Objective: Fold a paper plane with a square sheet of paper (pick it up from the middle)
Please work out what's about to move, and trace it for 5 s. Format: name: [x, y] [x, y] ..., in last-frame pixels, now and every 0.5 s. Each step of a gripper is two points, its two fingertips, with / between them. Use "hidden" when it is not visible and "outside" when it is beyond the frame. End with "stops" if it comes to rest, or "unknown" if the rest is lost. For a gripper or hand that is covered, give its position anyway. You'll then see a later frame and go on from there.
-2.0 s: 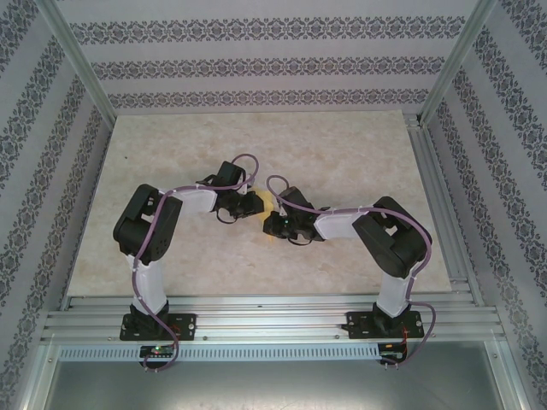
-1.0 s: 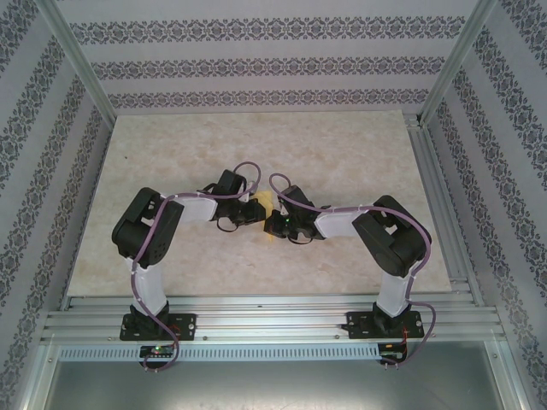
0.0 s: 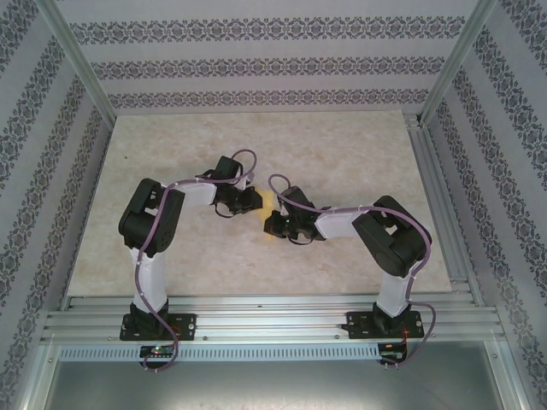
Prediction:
robot's left gripper: [259, 209]/[262, 208] [256, 202]/[259, 202] [253, 194]/[256, 193] [249, 186]/[252, 185] [233, 174]/[238, 172] [226, 173]/[244, 170] [251, 194]/[279, 200] [258, 199]/[279, 209] [259, 201]/[270, 206] [260, 207]/[260, 207] [271, 184]/[272, 184]
robot's right gripper: [266, 232]/[266, 232] [265, 232]/[265, 232] [265, 232]/[265, 232] [265, 232]/[265, 232] [264, 229]/[267, 231] [278, 190]/[292, 197] [318, 202]/[342, 216] [334, 206]/[357, 222] [333, 207]/[357, 222] [331, 207]/[354, 222] [325, 201]/[345, 215]

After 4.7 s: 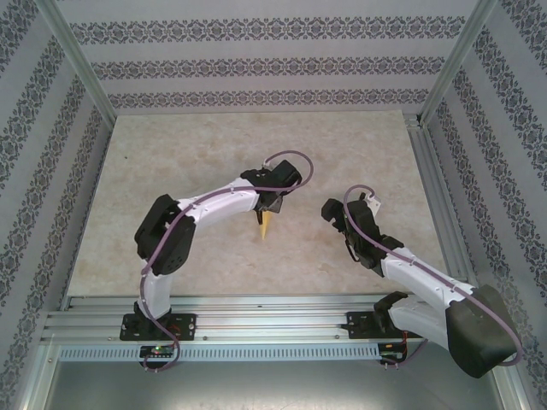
yellow paper plane: [268, 208] [269, 211] [271, 215] stops
robot's left gripper: [262, 200]/[262, 200] [270, 189]/[270, 189] [271, 204]/[271, 204] [259, 216]/[260, 216] [259, 214]/[259, 214] [259, 215]/[260, 214] [259, 214]/[260, 214] [259, 214]/[259, 214] [259, 214]/[259, 214] [259, 214]/[259, 214] [242, 206]/[251, 201]
robot's right gripper: [330, 205]/[352, 220] [319, 199]/[338, 211] [284, 209]/[296, 214] [270, 215]/[281, 219] [266, 218]/[275, 221] [265, 221]/[274, 225] [262, 223]/[270, 226] [261, 228]/[269, 231] [261, 232]/[270, 235] [264, 232]/[272, 235] [275, 230]/[276, 230]

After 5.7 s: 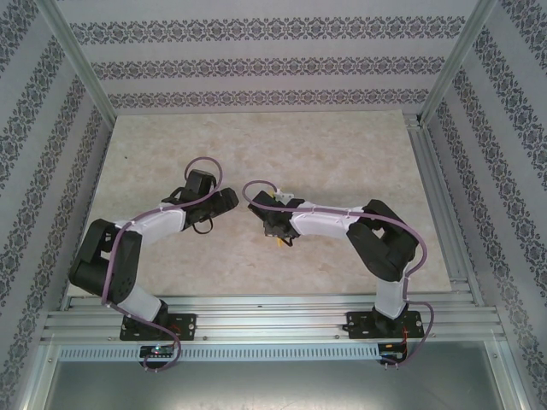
yellow paper plane: [276, 215] [277, 214] [278, 203] [278, 164] [270, 170] stops
robot's left gripper: [213, 210]/[233, 201] [206, 211]/[229, 201] [199, 211]/[225, 200] [187, 206]/[215, 196] [186, 208]/[214, 198] [182, 191]/[212, 182] [155, 184]/[187, 176] [135, 203]/[165, 195] [158, 190]/[187, 189] [165, 190]/[194, 191] [165, 188]/[194, 189]
robot's right gripper: [278, 227]/[281, 227] [277, 228]/[281, 229] [279, 222]/[279, 222] [278, 175]/[279, 175] [271, 184]/[274, 184] [268, 166]/[284, 166] [342, 162]/[374, 170] [383, 191]/[414, 202] [380, 183]/[411, 192] [367, 185]/[396, 190] [367, 180]/[397, 185]

